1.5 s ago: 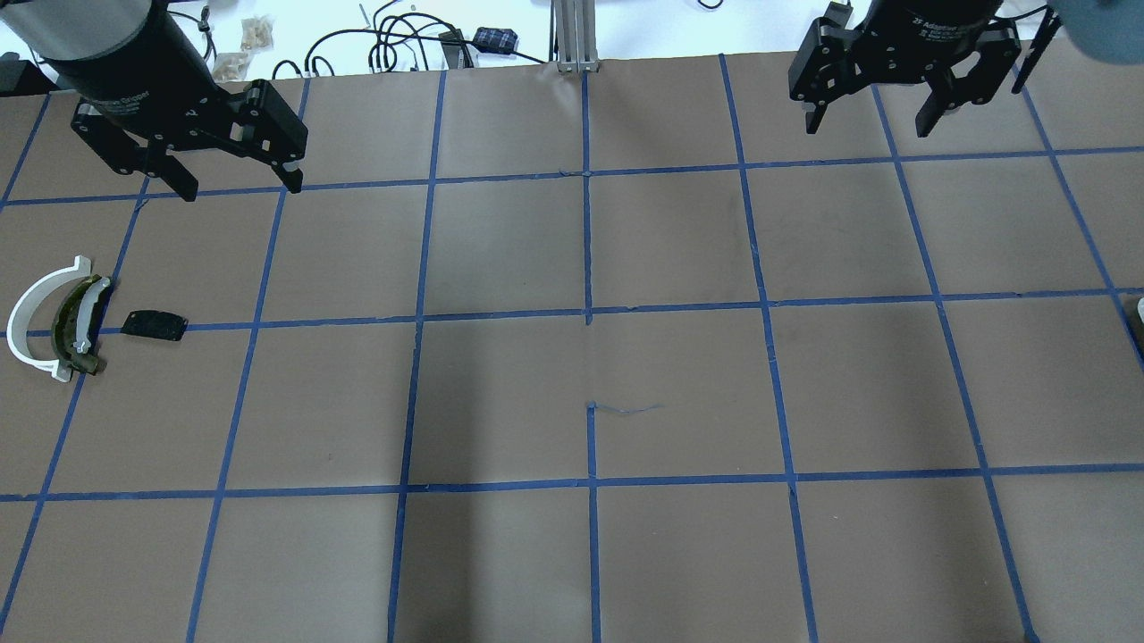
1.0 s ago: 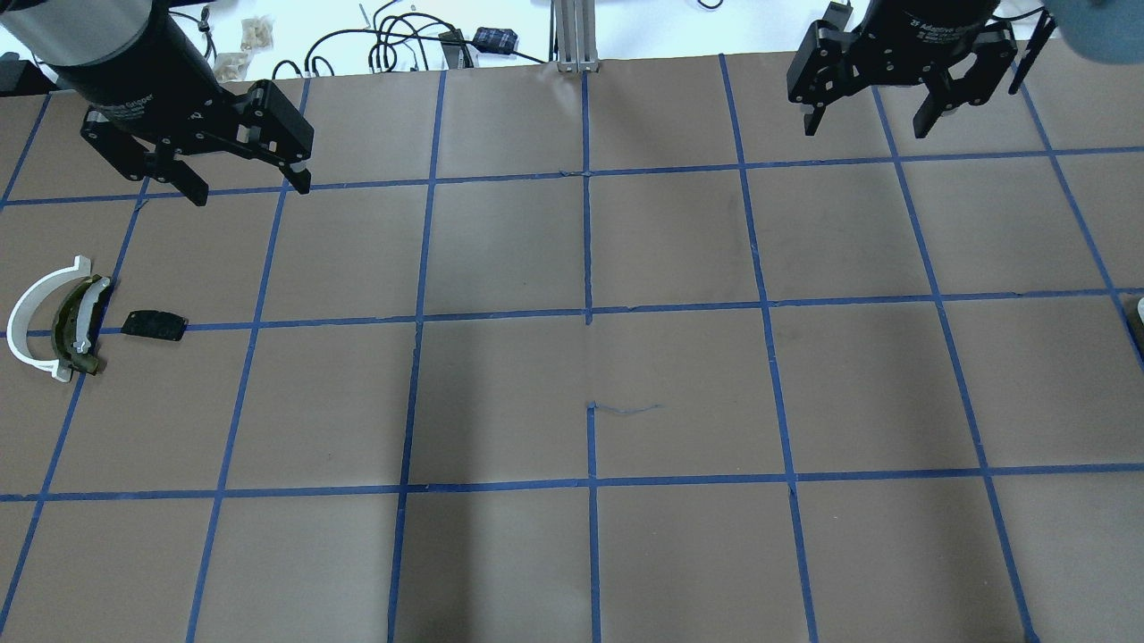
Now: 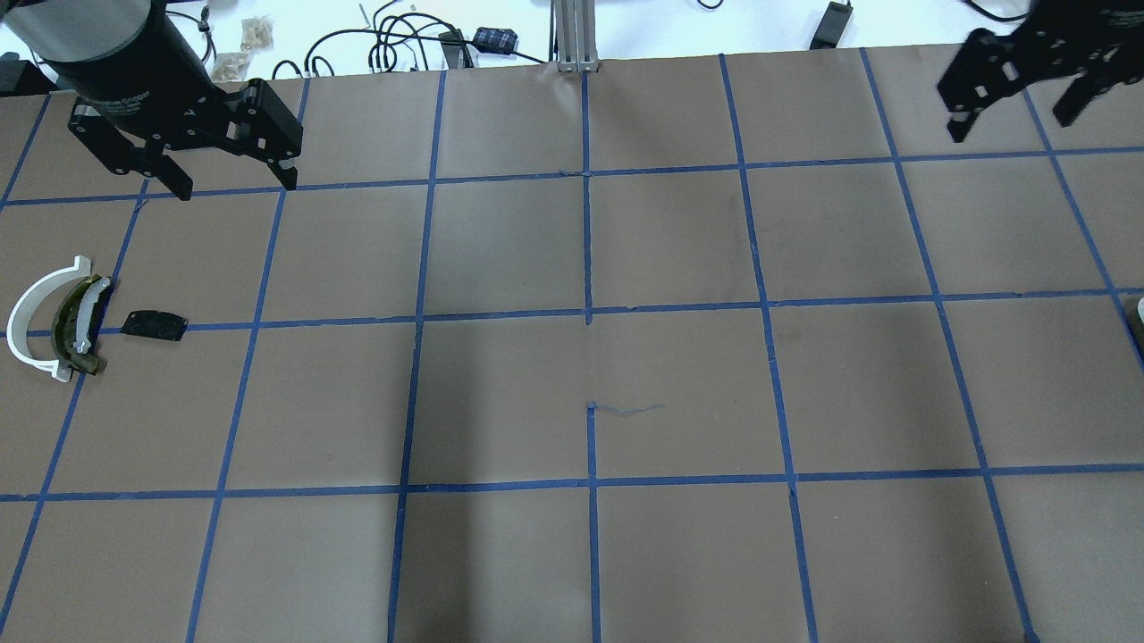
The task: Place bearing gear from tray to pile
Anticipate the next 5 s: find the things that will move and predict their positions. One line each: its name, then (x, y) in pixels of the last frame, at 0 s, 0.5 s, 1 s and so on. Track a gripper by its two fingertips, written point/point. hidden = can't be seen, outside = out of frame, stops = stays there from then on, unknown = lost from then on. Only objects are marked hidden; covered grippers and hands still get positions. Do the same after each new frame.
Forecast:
robot's right gripper: (967, 128)/(1070, 110) outside outside outside outside outside outside outside outside outside (987, 216)/(1003, 205)

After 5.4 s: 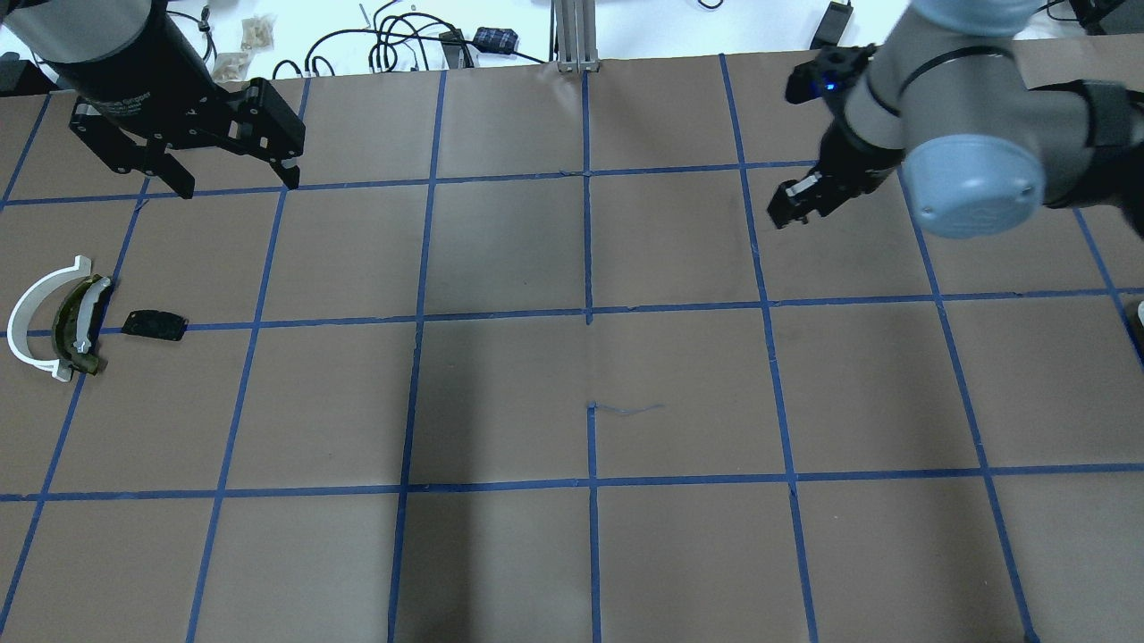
robot's left gripper: (195, 191)/(292, 181) (195, 191)/(291, 181) (195, 191)/(291, 181) (193, 191)/(290, 182) (213, 198)/(309, 188) (379, 257)/(461, 239) (492, 328)/(557, 300) (518, 362)/(577, 339) (532, 352)/(592, 337) (522, 345)/(580, 332) (528, 350)/(565, 341)
robot's right gripper: (801, 222)/(820, 214) (645, 285)/(664, 281) (589, 327)/(607, 325) (592, 314)/(640, 311) (746, 225)/(822, 210) (1007, 200)/(1087, 173) outside outside outside outside outside

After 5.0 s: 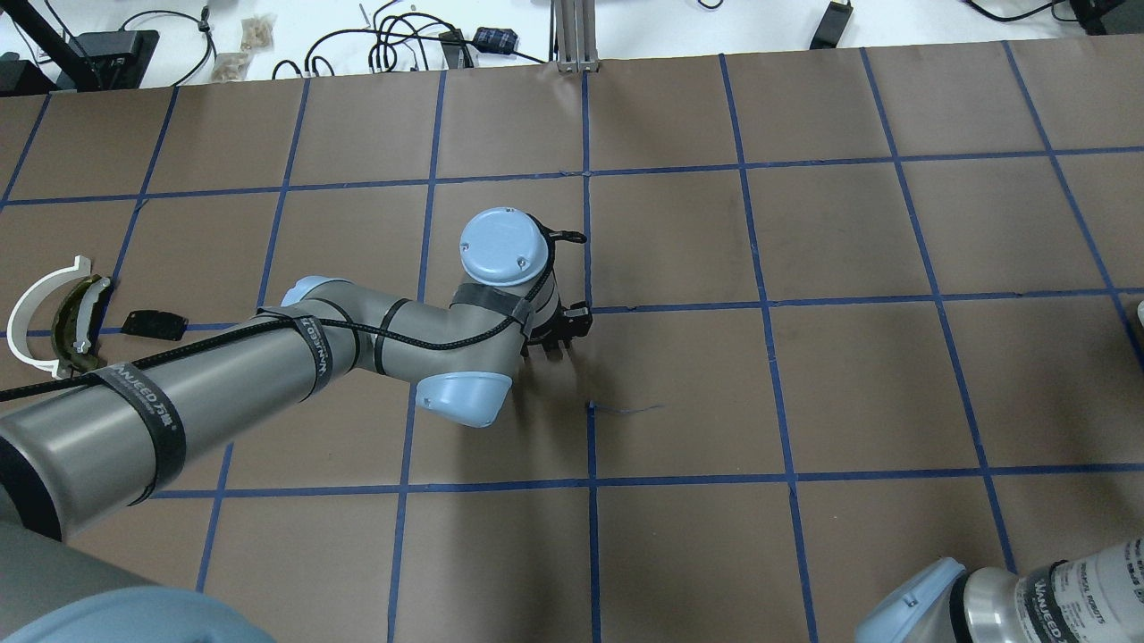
small black bearing gear: (551, 345) hidden hidden hidden hidden hidden hidden hidden hidden (150, 350) hidden
robot's left gripper: (526, 350)/(566, 341) (536, 343)/(554, 339) (463, 323)/(482, 321) (248, 317)/(268, 319) (129, 366)/(148, 368) (122, 375)/(140, 376) (135, 361)/(152, 361) (108, 351)/(160, 353) (161, 316)/(220, 314) (325, 289)/(386, 274) (488, 318)/(549, 297)
robot's right gripper: outside outside outside outside (874, 262)/(885, 258) (676, 294)/(686, 292) (593, 316)/(603, 315) (581, 313)/(613, 308) (646, 249)/(719, 242) (737, 202)/(829, 197) (740, 169)/(837, 164)

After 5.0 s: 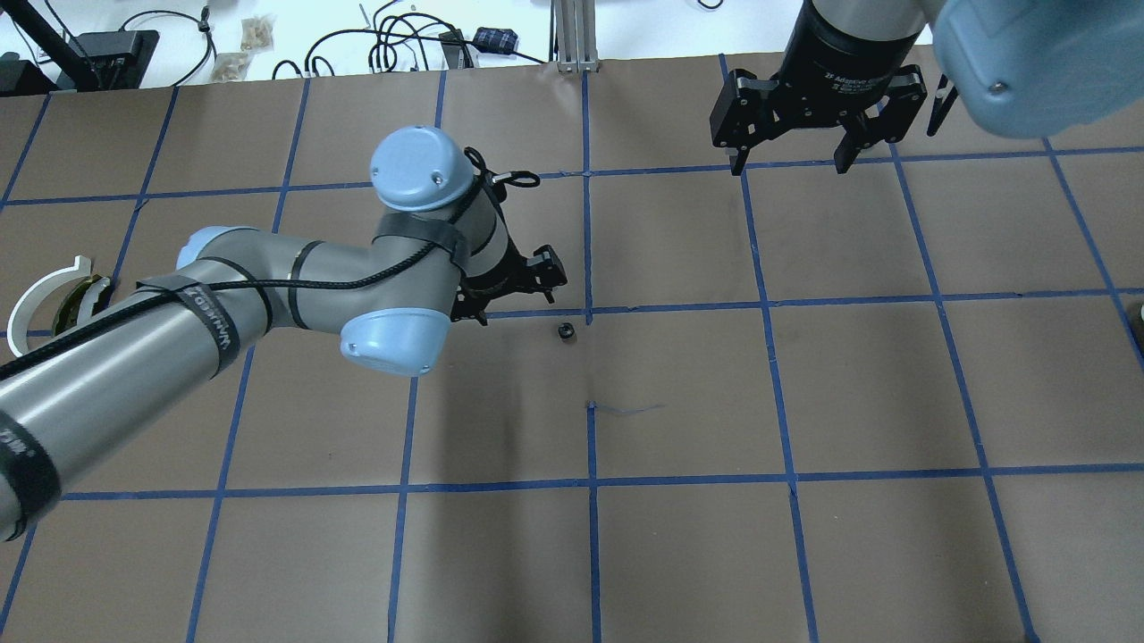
small black bearing gear: (565, 330) (565, 330) (565, 330) (565, 330) hidden hidden hidden hidden hidden hidden (163, 359)
robot's left gripper: (482, 316)/(543, 295) (526, 329)/(586, 312) (531, 343)/(587, 329) (545, 336)/(580, 327) (552, 321)/(567, 317) (389, 290)/(406, 288) (188, 317)/(206, 317) (136, 362)/(152, 363) (148, 365)/(164, 366) (150, 351)/(166, 352) (146, 350)/(174, 351)

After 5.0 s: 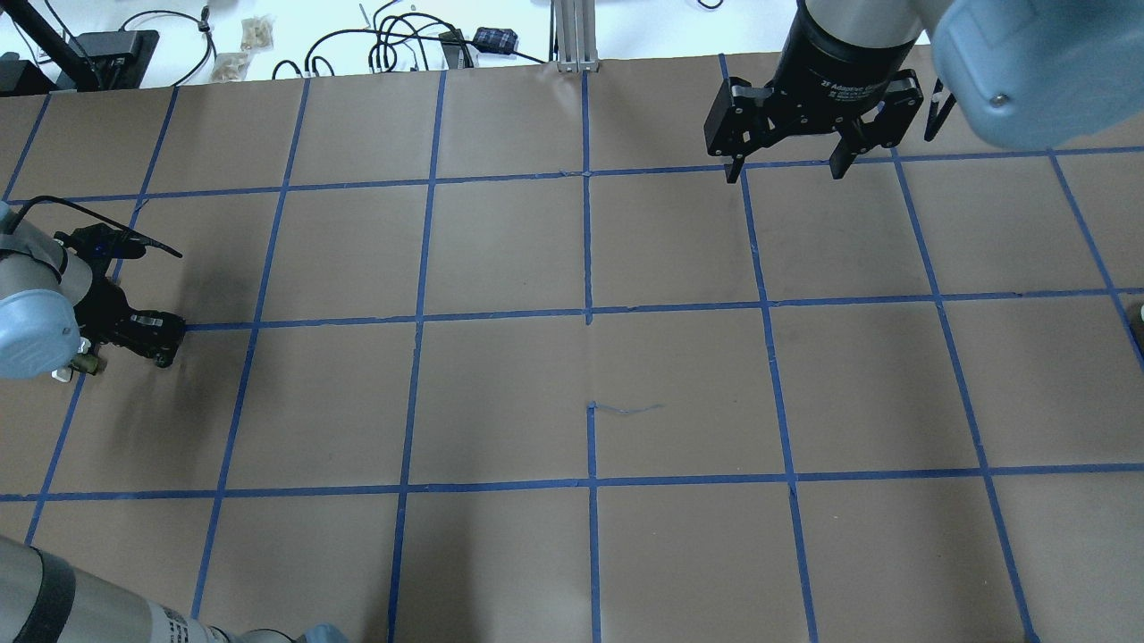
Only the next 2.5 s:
robot's left gripper: (148, 350)/(174, 352) (122, 306)/(184, 308) (198, 195)/(281, 183) (246, 200)/(342, 190) (239, 208)/(334, 199) (234, 208)/(330, 199)

